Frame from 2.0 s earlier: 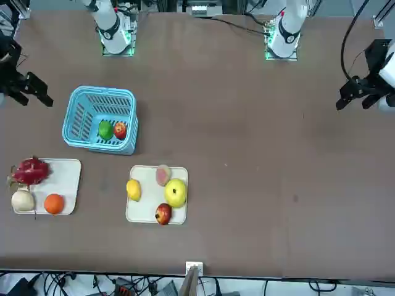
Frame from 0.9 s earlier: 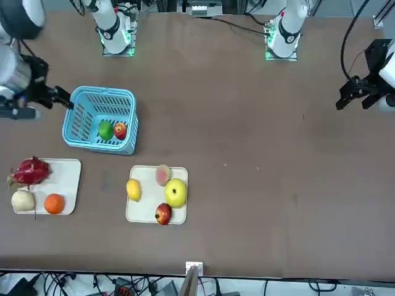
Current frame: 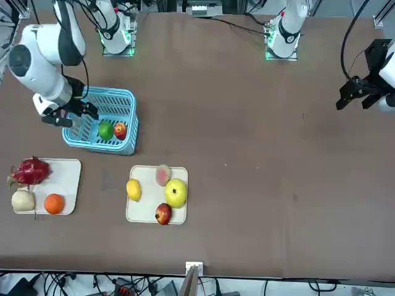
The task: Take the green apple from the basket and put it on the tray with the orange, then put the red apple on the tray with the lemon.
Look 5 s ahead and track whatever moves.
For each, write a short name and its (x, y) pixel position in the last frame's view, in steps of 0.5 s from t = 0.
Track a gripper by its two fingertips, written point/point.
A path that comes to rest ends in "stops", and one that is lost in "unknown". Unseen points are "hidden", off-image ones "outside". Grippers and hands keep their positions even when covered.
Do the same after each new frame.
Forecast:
green apple: (106, 130) (106, 130) (106, 130) (106, 130) (105, 131) (105, 131) (93, 122) (66, 115) (56, 148) (57, 163) (61, 170)
left gripper: (98, 118)/(81, 115) (106, 125)/(91, 123) (111, 131)/(96, 129) (113, 132)/(98, 130) (112, 132)/(98, 129) (111, 132)/(99, 129) (100, 121)/(86, 118) (73, 115)/(60, 111) (63, 149)/(51, 145) (64, 164)/(52, 161) (67, 172)/(54, 168)

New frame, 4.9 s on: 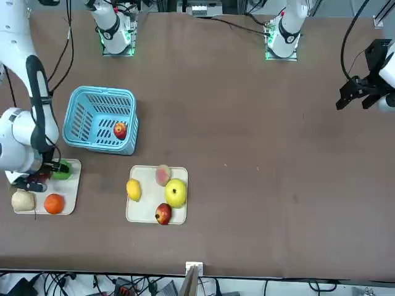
left gripper: (68, 171)/(56, 168) (62, 174)/(51, 171) (54, 170)/(44, 166) (58, 139)/(48, 135) (84, 121)/(73, 117) (99, 118)/(86, 115) (115, 116)/(99, 114) (118, 122)/(103, 120) (120, 126)/(108, 123) (121, 129)/(113, 123) (124, 133)/(116, 125)

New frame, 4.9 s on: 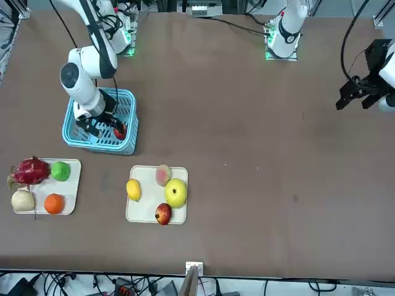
red apple: (120, 130) (120, 130) (120, 130) (120, 130) (120, 130) (120, 130) (120, 131) (117, 125) (106, 115) (99, 120) (112, 142)
left gripper: (123, 133)/(115, 125) (124, 134)/(116, 125) (125, 134)/(117, 125) (125, 134)/(118, 125) (125, 134)/(118, 125) (125, 134)/(118, 126) (125, 134)/(118, 126) (122, 128)/(115, 120) (113, 120)/(104, 110) (105, 126)/(97, 115) (117, 151)/(111, 137)

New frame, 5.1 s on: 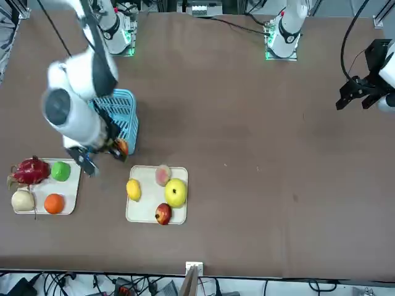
red apple: (119, 148) (139, 165) (143, 175) (144, 179) (144, 182) (144, 183) (144, 185) (146, 188) stops
left gripper: (123, 158)/(118, 144) (144, 175)/(138, 160) (147, 184)/(143, 170) (149, 188)/(144, 174) (150, 190)/(145, 177) (150, 190)/(145, 177) (151, 192)/(146, 178) (151, 197)/(147, 180) (151, 197)/(147, 182) (146, 194)/(142, 180) (139, 190)/(135, 177)

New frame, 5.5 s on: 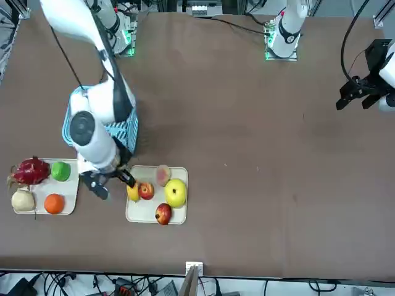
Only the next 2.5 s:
left gripper: (133, 186)/(128, 175) (100, 169)/(92, 160) (72, 148)/(55, 146) (56, 125)/(30, 132) (51, 106)/(25, 113) (54, 95)/(28, 100)

